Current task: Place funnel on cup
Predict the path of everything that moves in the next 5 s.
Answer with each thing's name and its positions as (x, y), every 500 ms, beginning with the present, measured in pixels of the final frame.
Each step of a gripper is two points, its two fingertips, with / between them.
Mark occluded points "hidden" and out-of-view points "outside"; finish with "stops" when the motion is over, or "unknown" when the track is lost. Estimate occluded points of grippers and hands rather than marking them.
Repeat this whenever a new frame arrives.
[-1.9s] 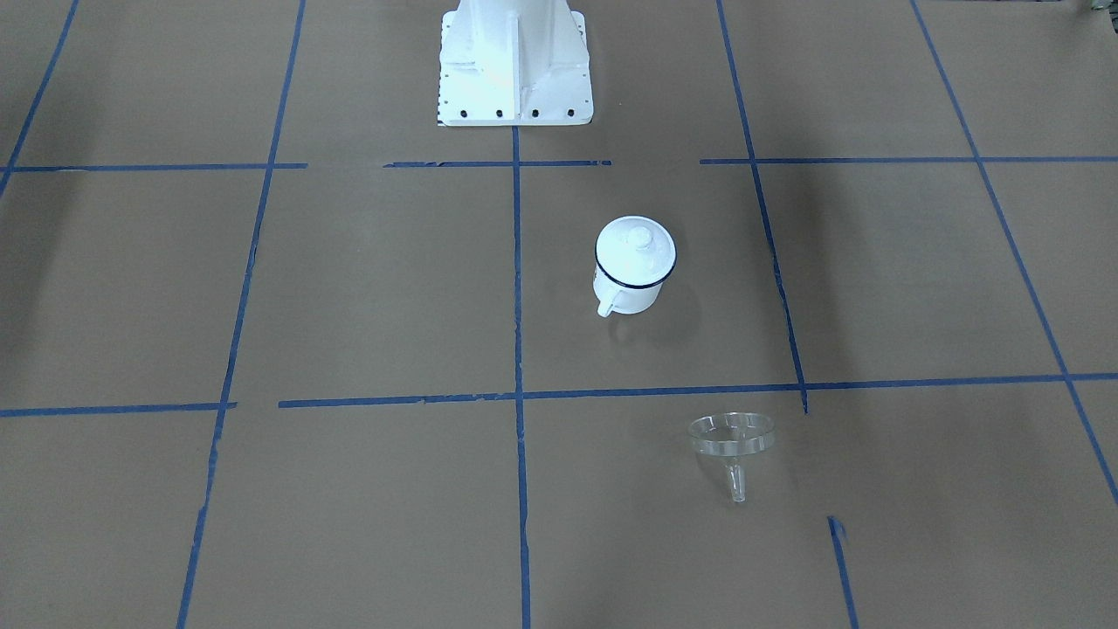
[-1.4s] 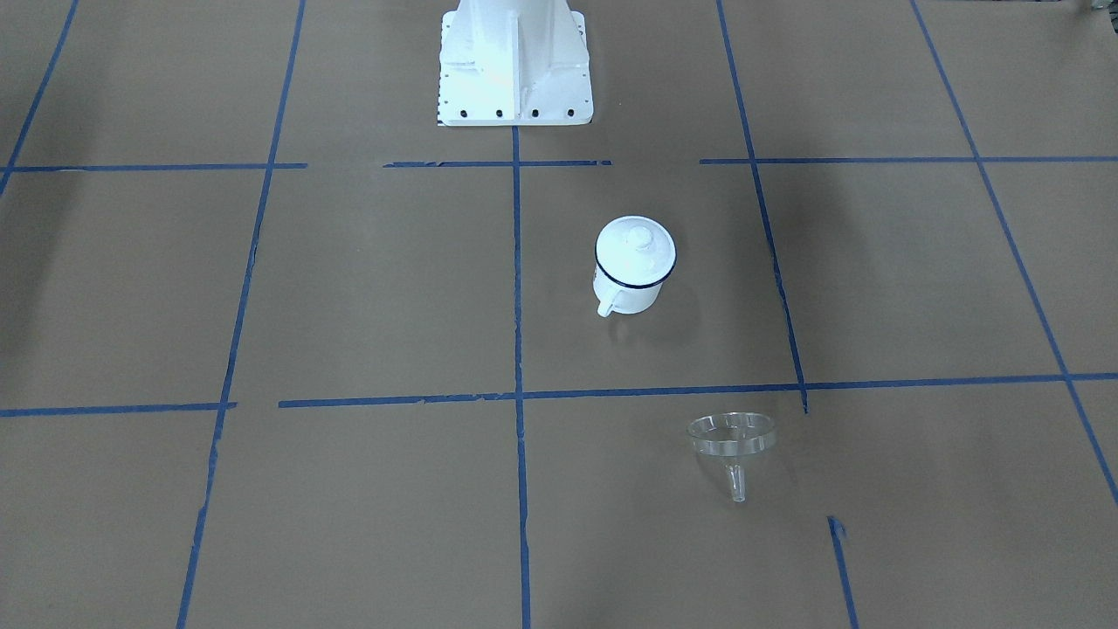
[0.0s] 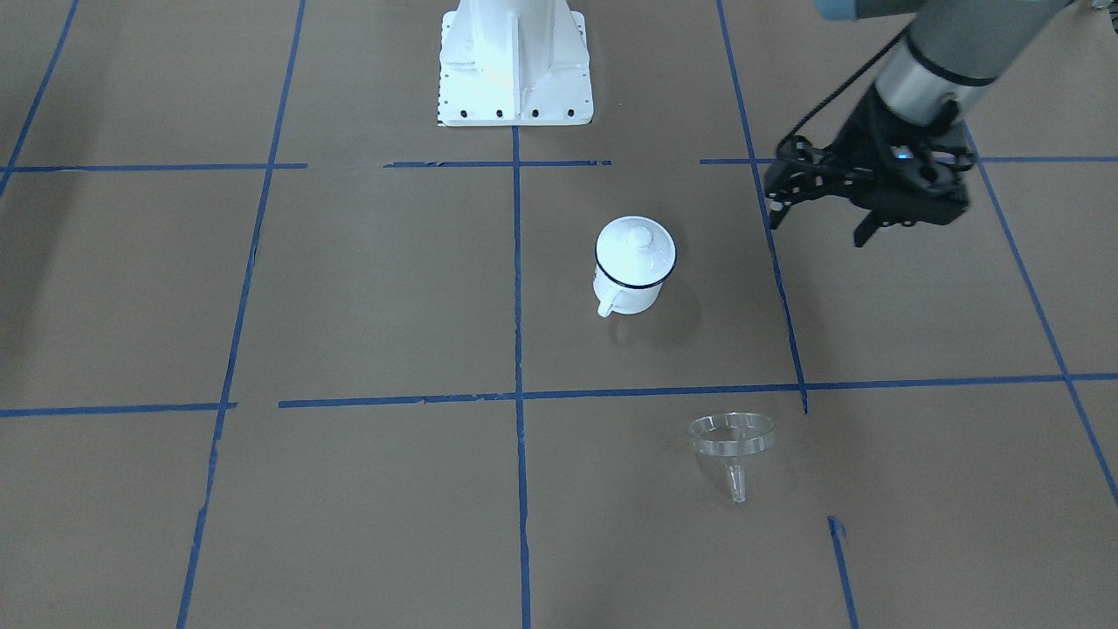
white round lid: (636, 248) (636, 248) (636, 248) (636, 248) (636, 248) (636, 248) (636, 248) (636, 248) (665, 241) (701, 232) (721, 232)
robot's left gripper: (827, 242)/(750, 225) (730, 229)/(660, 216) (687, 245)/(621, 238) (669, 251)/(617, 246) (662, 248)/(622, 244) (658, 245)/(619, 240) (655, 243)/(620, 239) (649, 242)/(625, 239) (655, 221)/(630, 218) (700, 209)/(673, 206) (770, 220)/(744, 216)

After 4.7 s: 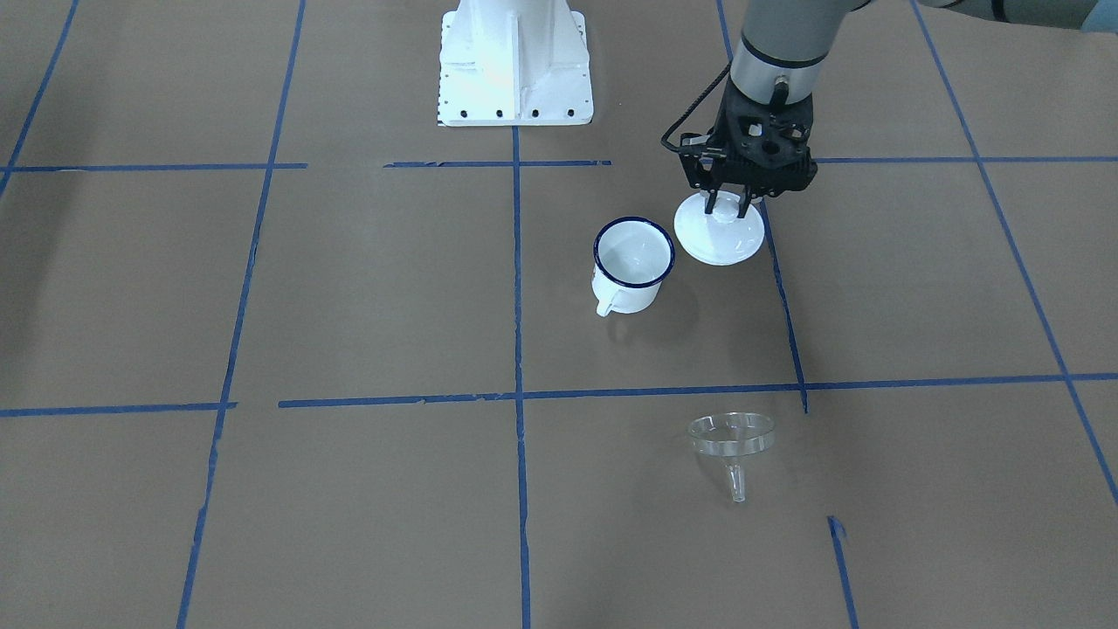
white round lid: (718, 227) (725, 237) (731, 247) (737, 256) stops
robot's left gripper: (734, 216)/(707, 212) (787, 226)/(761, 222) (759, 243)/(737, 240) (753, 248)/(731, 245) (762, 252)/(726, 247) (779, 253)/(720, 244) (782, 275)/(717, 275) (756, 324)/(709, 347) (727, 381)/(700, 416) (723, 416)/(704, 454) (727, 436)/(712, 470)

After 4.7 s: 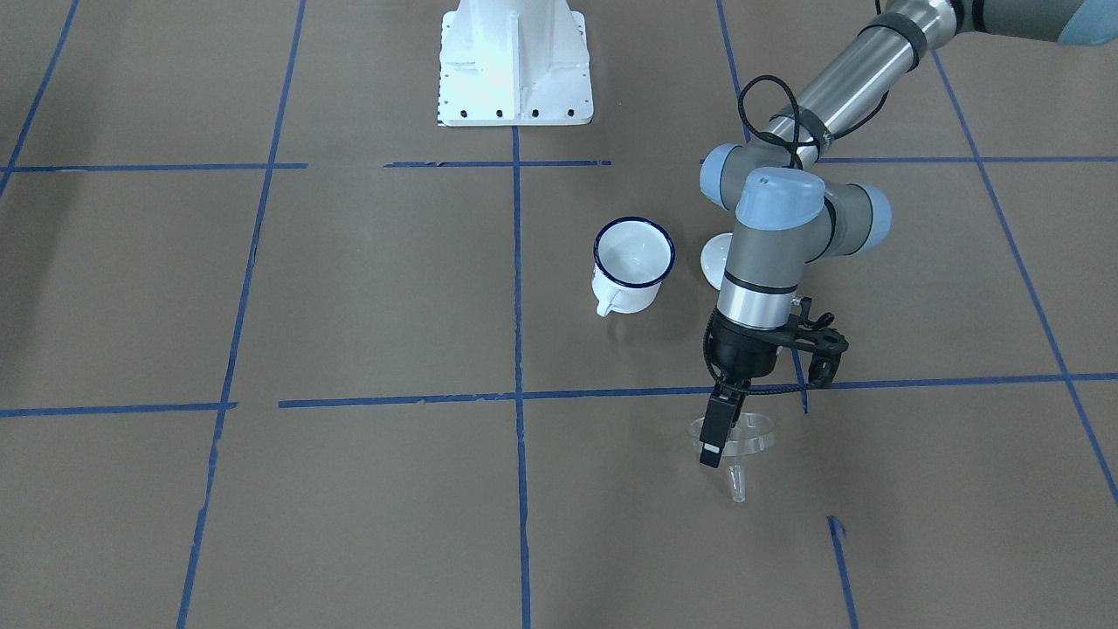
clear funnel: (732, 446) (731, 443) (730, 441) (729, 442) (737, 396) (748, 339) (750, 265) (697, 221) (661, 215) (644, 218) (639, 217)
robot's left gripper: (726, 429)/(708, 466) (724, 448)/(715, 469) (720, 457)/(717, 464) (718, 462)/(717, 464) (716, 444)/(716, 445) (718, 353)/(716, 354) (716, 274)/(713, 275) (647, 225)/(644, 226) (614, 224)/(612, 225) (605, 225)/(603, 226) (600, 224)/(597, 225)

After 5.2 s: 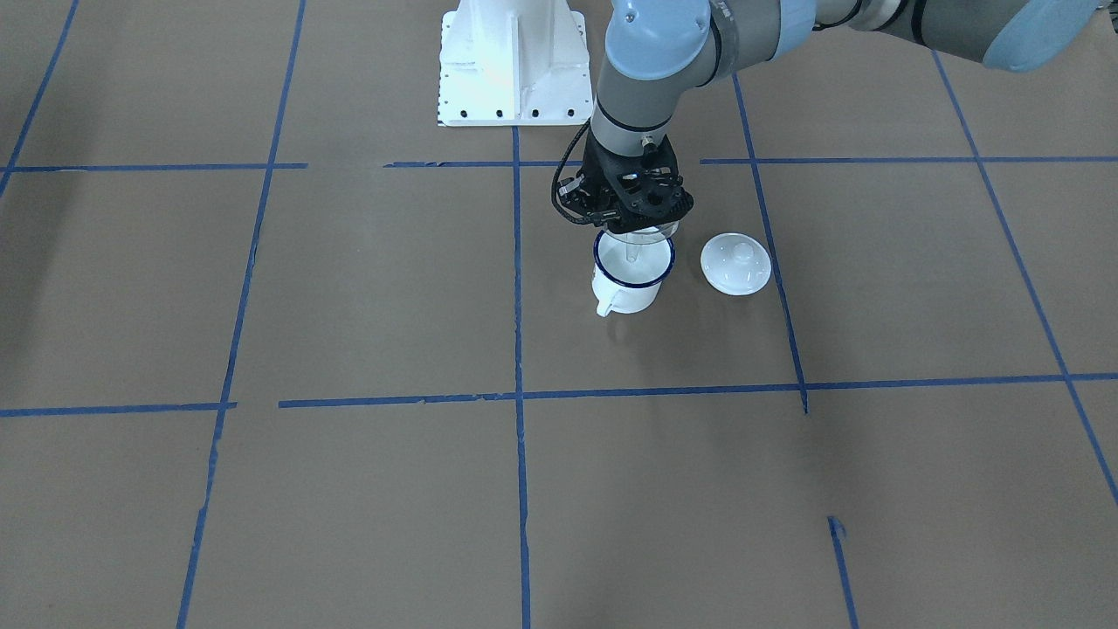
clear funnel: (638, 217) (637, 230) (636, 243) stops
robot's left gripper: (599, 224)/(596, 225) (613, 218)/(580, 226) (629, 203)/(565, 215) (645, 176)/(579, 180) (775, 211)/(700, 204) (900, 263)/(819, 252) (1017, 304)/(938, 289) (1097, 284)/(1022, 268) outside/(1116, 234) outside outside

